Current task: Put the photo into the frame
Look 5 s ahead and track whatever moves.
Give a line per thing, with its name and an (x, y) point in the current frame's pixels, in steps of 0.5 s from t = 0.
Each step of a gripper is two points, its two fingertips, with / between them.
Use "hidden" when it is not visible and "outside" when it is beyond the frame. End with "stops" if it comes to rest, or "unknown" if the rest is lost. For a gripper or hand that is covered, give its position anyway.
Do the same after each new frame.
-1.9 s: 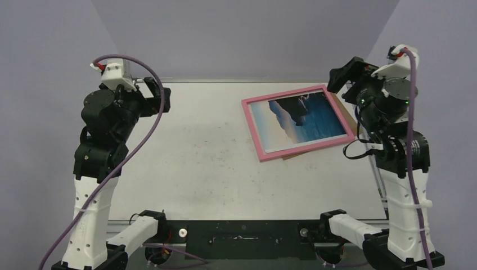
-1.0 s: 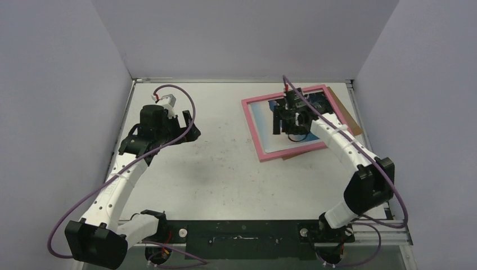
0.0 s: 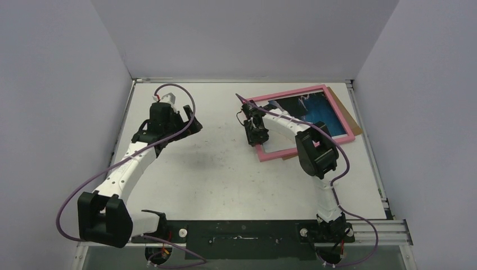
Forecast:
pink wooden picture frame: (295, 121) (291, 119) (286, 116) (281, 118) (276, 119) (268, 115) (264, 106) (263, 104) (260, 98) (243, 80) (239, 81)
robot's left gripper: (182, 133)/(202, 126) (188, 128)/(205, 120) (222, 121)/(232, 111) (237, 120)/(244, 112) (241, 118)/(243, 115) (231, 109)/(233, 105) (229, 102)/(230, 98) (228, 100)/(229, 96) (225, 94)/(228, 81) (204, 81)/(207, 67) (185, 91)/(194, 79)
robot's right gripper: (253, 145)/(259, 143) (253, 137)/(258, 136) (249, 135)/(254, 134) (243, 139)/(248, 139) (239, 142)/(248, 140) (254, 136)/(272, 125) (264, 146)/(275, 129) (267, 130)/(271, 124) (265, 119)/(268, 113) (255, 96)/(259, 91) (249, 76)/(255, 74)

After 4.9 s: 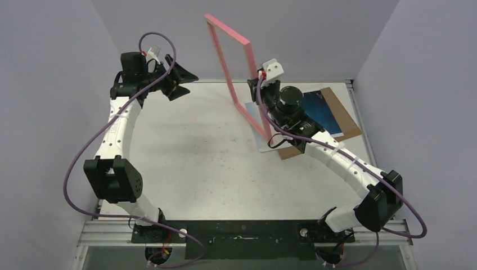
pink wooden picture frame: (240, 77) (229, 115) (226, 146) (221, 148) (205, 148) (201, 152) (198, 155) stops
robot's left gripper: (189, 90)/(197, 78) (172, 99)/(184, 88) (169, 129)/(183, 118) (175, 147)/(188, 136) (171, 145)/(186, 135) (173, 140)/(187, 130) (172, 137)/(189, 125) (167, 125)/(184, 114) (210, 125)/(225, 117) (248, 142)/(264, 140) (263, 146)/(275, 144)
robot's right gripper: (249, 80)/(255, 77) (245, 81)/(250, 81) (243, 105)/(248, 107) (243, 110)/(247, 112) (232, 118)/(236, 120) (231, 129)/(235, 131) (233, 128)/(245, 133) (263, 113)/(280, 120) (290, 138)/(299, 147) (290, 150)/(297, 160) (288, 140)/(296, 149)

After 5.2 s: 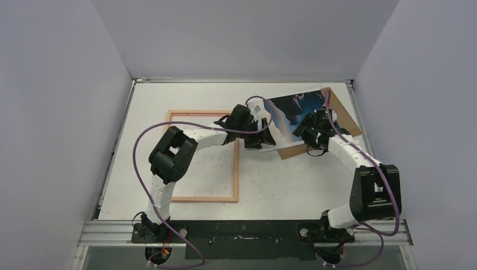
robot's left gripper: (262, 147)/(275, 143) (264, 139)/(278, 138) (263, 127)/(277, 126) (254, 114)/(267, 113) (254, 112)/(267, 112) (249, 109)/(262, 109) (245, 112)/(259, 112) (249, 117)/(263, 117) (255, 117)/(267, 116) (252, 114)/(265, 114) (246, 109)/(260, 110)
robot's right gripper: (294, 134)/(305, 142) (292, 149)/(305, 154) (287, 154)/(307, 158) (284, 152)/(304, 158) (285, 152)/(298, 157) (294, 157)/(304, 162) (291, 152)/(303, 159) (287, 150)/(298, 157) (290, 152)/(303, 159) (291, 154)/(304, 160) (302, 168)/(315, 174)

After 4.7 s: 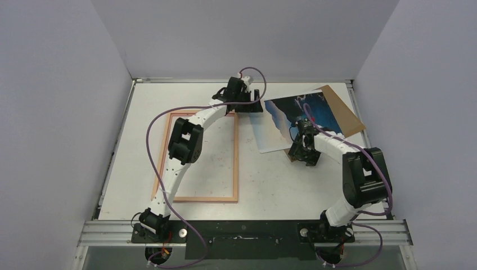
blue coastal photo: (293, 122) (294, 124) (295, 127) (295, 128) (295, 127) (294, 126) (295, 125) (296, 125) (295, 128) (289, 128) (286, 130)
robot's left gripper: (248, 111)/(262, 111) (245, 110)/(258, 110) (257, 119)/(271, 120) (278, 125)/(291, 128) (272, 122)/(287, 124) (272, 122)/(286, 124) (272, 122)/(286, 124) (272, 122)/(285, 123) (267, 121)/(281, 121) (260, 119)/(274, 120) (253, 120)/(267, 121)
robot's right gripper: (294, 159)/(307, 165) (302, 169)/(316, 176) (306, 168)/(319, 180) (320, 154)/(327, 168) (316, 148)/(321, 160) (310, 150)/(313, 162) (311, 151)/(312, 157) (313, 149)/(313, 150) (325, 153)/(326, 155) (347, 149)/(348, 151) (362, 137)/(363, 139)

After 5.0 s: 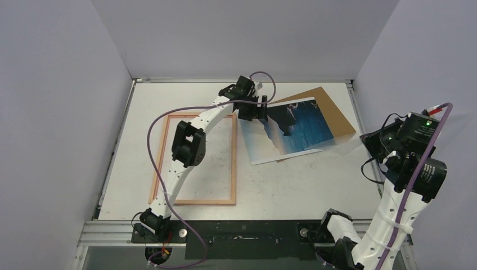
clear plastic sheet: (313, 134) (313, 129) (310, 119) (308, 117) (307, 117) (305, 118) (298, 118) (286, 101) (276, 108) (266, 113) (263, 110)
robot's left gripper: (252, 120)/(267, 120) (256, 100)/(268, 109) (288, 105)/(292, 128) (299, 104)/(303, 123) (307, 118)/(309, 126) (306, 119)/(307, 121) (283, 108)/(283, 110) (260, 94)/(260, 95) (249, 93)/(250, 94) (240, 89)/(240, 90) (233, 82)/(233, 84)
robot's right gripper: (363, 136)/(364, 138) (356, 121)/(357, 123) (351, 108)/(351, 110) (348, 105)/(349, 107) (345, 105)/(345, 107) (342, 100)/(344, 113) (345, 66)/(346, 85) (324, 51)/(336, 57) (293, 88)/(306, 74) (288, 111)/(293, 102) (289, 110)/(290, 109)

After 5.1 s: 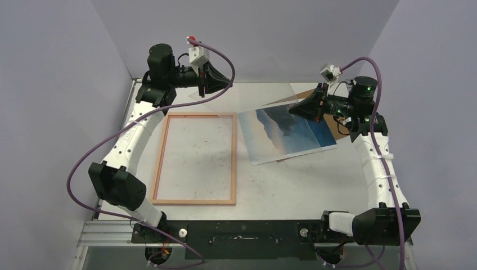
pink wooden picture frame: (195, 158) (195, 158) (195, 158) (195, 158) (195, 158) (200, 158) (208, 156) (213, 154) stops
clear plastic sheet: (262, 109) (268, 104) (276, 82) (296, 64) (294, 68) (292, 70) (282, 78) (244, 107) (206, 135) (200, 139) (199, 144)
robot's left gripper: (232, 82)/(233, 83) (215, 62)/(226, 79) (174, 77)/(195, 83) (140, 132)/(158, 123) (153, 146)/(164, 139) (164, 148)/(171, 145) (171, 147)/(176, 143) (168, 146)/(178, 139) (142, 138)/(153, 130) (142, 144)/(152, 136) (150, 147)/(160, 139)
robot's right gripper: (289, 110)/(289, 109) (291, 107)/(291, 106) (299, 81)/(300, 80) (313, 60)/(314, 61) (310, 61)/(311, 62) (308, 62)/(309, 63) (301, 67)/(302, 68) (263, 89)/(264, 90) (216, 112)/(218, 113) (209, 120)/(210, 121) (211, 126)/(212, 126)

